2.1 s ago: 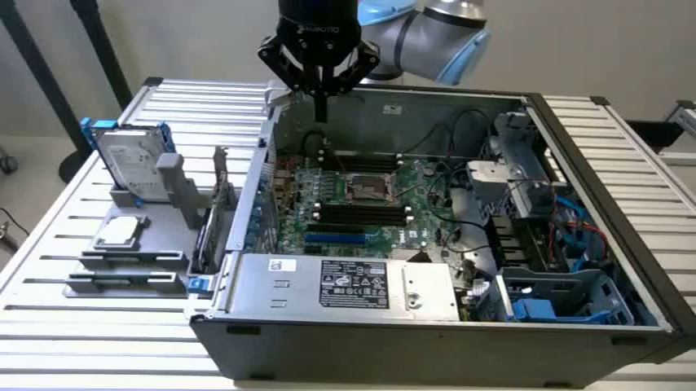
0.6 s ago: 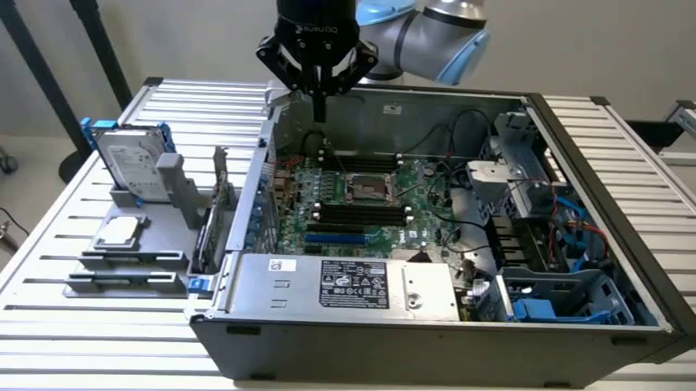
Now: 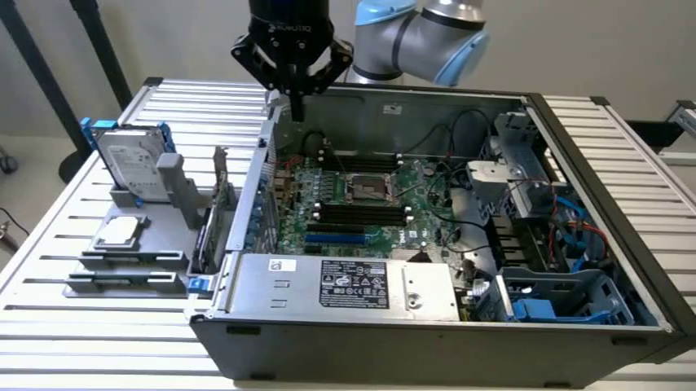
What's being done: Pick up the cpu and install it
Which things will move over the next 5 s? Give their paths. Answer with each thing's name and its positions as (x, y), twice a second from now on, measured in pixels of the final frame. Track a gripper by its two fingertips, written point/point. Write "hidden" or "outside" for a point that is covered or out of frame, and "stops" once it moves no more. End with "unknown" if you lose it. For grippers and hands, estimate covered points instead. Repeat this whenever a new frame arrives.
gripper: (298, 118)/(297, 118) (279, 117)/(279, 117) (260, 117)/(260, 117) (242, 116)/(241, 116) (223, 117)/(223, 117) (205, 119)/(204, 119) (186, 121)/(186, 121) (168, 124)/(168, 124) (151, 127)/(151, 127) (135, 131)/(135, 131) (119, 134)/(118, 134)

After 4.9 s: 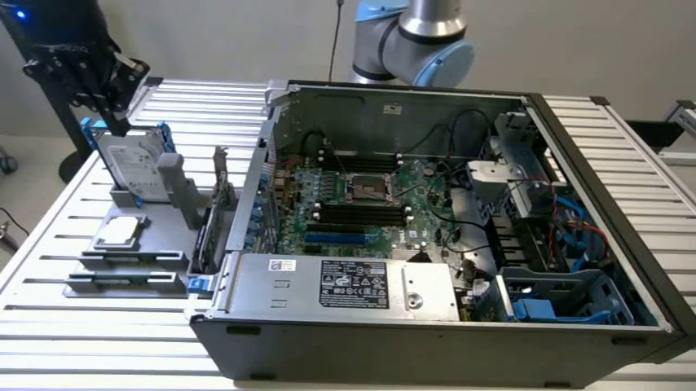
gripper: (122, 133)/(121, 133) (106, 135)/(105, 135) (92, 137)/(92, 137) (92, 137)/(92, 137) (92, 137)/(92, 137) (93, 137)/(91, 137) (101, 137)/(83, 136) (108, 137)/(75, 135) (116, 141)/(70, 138) (119, 147)/(73, 144) (118, 153)/(71, 151)

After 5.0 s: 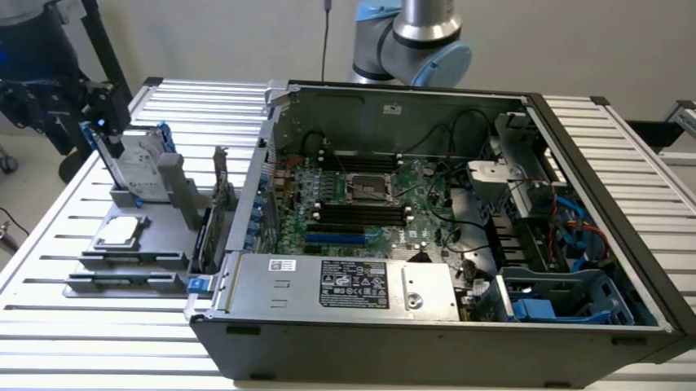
gripper: (118, 153)/(71, 151) (117, 159)/(70, 157) (118, 165)/(71, 164) (119, 171)/(72, 170) (121, 177)/(74, 176) (123, 182)/(76, 181) (125, 186)/(79, 186) (127, 191)/(82, 191) (129, 195)/(84, 195) (130, 200)/(86, 200) (130, 205)/(87, 205)

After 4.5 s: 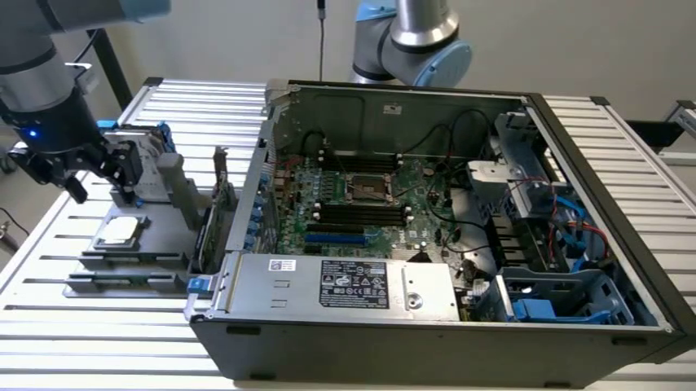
gripper: (130, 200)/(86, 200) (130, 205)/(87, 205) (131, 210)/(87, 211) (130, 217)/(87, 217) (133, 223)/(90, 223) (136, 227)/(94, 227) (138, 230)/(97, 230) stops

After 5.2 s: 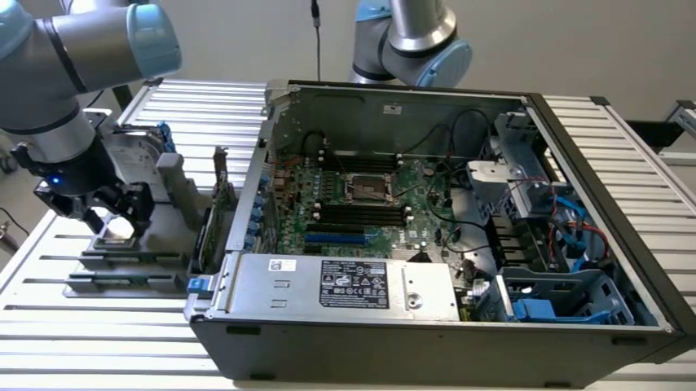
square silver CPU: (120, 230) (120, 230) (120, 230) (120, 230) (120, 230) (120, 230) (120, 230) (116, 225) (112, 218) (106, 207) (100, 197)
gripper: (142, 232)/(102, 230) (143, 232)/(103, 230) (142, 232)/(102, 230) (142, 232)/(102, 230) (142, 232)/(101, 231) (139, 232)/(105, 231) (136, 233)/(106, 232) (135, 231)/(104, 230) (130, 223)/(99, 222) (125, 214)/(93, 213) (121, 204)/(88, 202)

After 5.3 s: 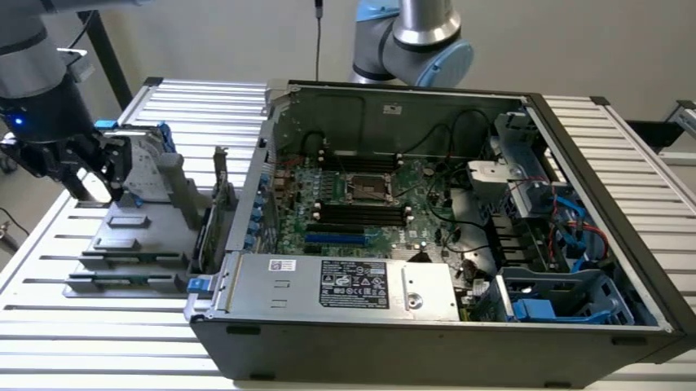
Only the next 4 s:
square silver CPU: (97, 191) (97, 180) (100, 168) (109, 155) (119, 143) (132, 131) (149, 127) (168, 125) (188, 125)
gripper: (118, 197)/(84, 196) (115, 186)/(80, 185) (120, 174)/(83, 172) (130, 161)/(92, 159) (141, 148)/(102, 145) (154, 137)/(115, 134) (171, 130)/(130, 127) (190, 129)/(149, 126) (209, 129)/(169, 126)

